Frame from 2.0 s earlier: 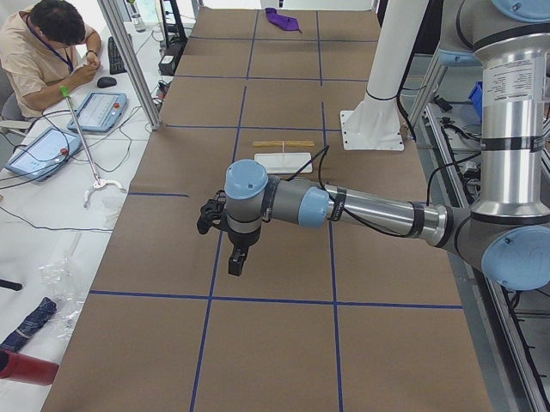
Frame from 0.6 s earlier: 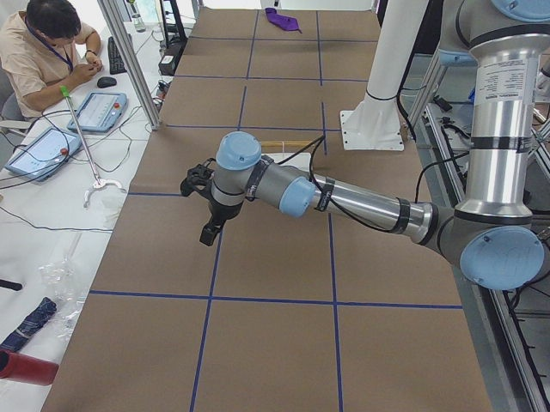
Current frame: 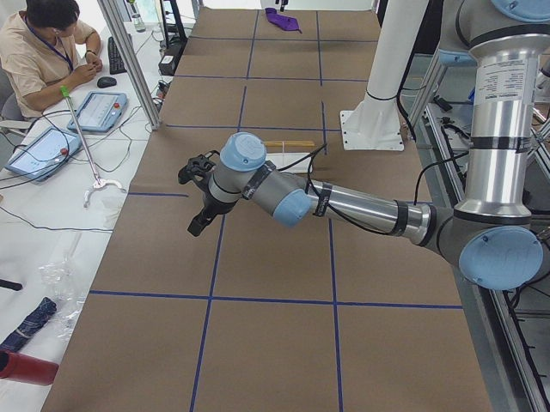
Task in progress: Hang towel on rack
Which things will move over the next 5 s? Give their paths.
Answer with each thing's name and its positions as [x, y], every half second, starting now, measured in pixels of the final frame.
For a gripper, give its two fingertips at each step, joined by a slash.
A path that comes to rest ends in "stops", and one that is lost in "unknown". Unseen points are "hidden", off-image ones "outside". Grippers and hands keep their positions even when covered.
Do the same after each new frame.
robot's left gripper: [196, 232]/[217, 211] [193, 229]/[215, 209] [193, 226]/[216, 207] [194, 226]/[216, 206] [194, 226]/[216, 206] [194, 226]/[216, 206] [193, 225]/[216, 205] [193, 224]/[216, 205] [193, 225]/[216, 205] [194, 224]/[216, 205] [195, 216]/[219, 198]
robot's right gripper: [283, 13]/[278, 6] [290, 22]/[285, 15] [287, 27]/[282, 21] [288, 27]/[281, 20] [291, 25]/[284, 19] [292, 24]/[285, 17] [293, 24]/[286, 17] [293, 24]/[288, 18] [289, 22]/[289, 21] [286, 18]/[286, 18] [276, 8]/[276, 8]

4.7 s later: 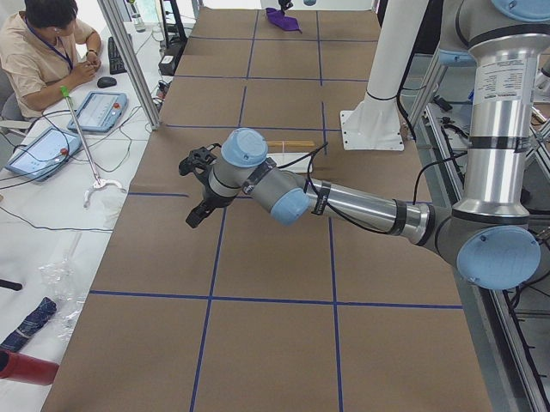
purple towel: [283, 20] [271, 24] [261, 33] [255, 52] [257, 69] [264, 85] [267, 91] [269, 92] [270, 93] [271, 96] [272, 108]
robot's left gripper: [194, 223]/[217, 204] [196, 212]/[220, 194] [202, 201]/[225, 184] [209, 167]/[222, 146] [232, 121]/[232, 102] [247, 100]/[243, 85] [261, 97]/[255, 84] [269, 95]/[263, 83] [268, 90]/[266, 87] [267, 88]/[267, 88] [269, 94]/[269, 94]
robot's right gripper: [283, 15]/[283, 15] [271, 1]/[271, 1] [265, 3]/[265, 3] [257, 23]/[257, 22] [256, 45]/[256, 45] [265, 54]/[265, 54] [269, 59]/[269, 58] [270, 58]/[270, 58] [270, 59]/[270, 58] [273, 62]/[273, 62] [282, 71]/[277, 65]

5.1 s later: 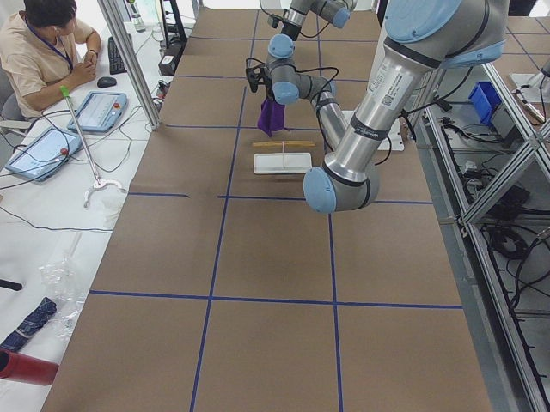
purple towel: [272, 112] [275, 126] [277, 140] [274, 148] [270, 153] stops
robot's left gripper: [269, 98]/[269, 98] [268, 119]/[268, 119] [268, 143]/[268, 142] [261, 151]/[261, 150] [257, 153]/[261, 146] [239, 165]/[252, 149] [208, 215]/[226, 198] [224, 277]/[238, 249] [244, 298]/[254, 268] [240, 295]/[252, 266] [237, 292]/[250, 263]
robot's right gripper: [280, 70]/[275, 62] [271, 58]/[265, 48] [268, 40]/[261, 30] [266, 32]/[260, 23] [270, 30]/[265, 21] [275, 19]/[273, 11] [279, 9]/[278, 2] [277, 5]/outside stops

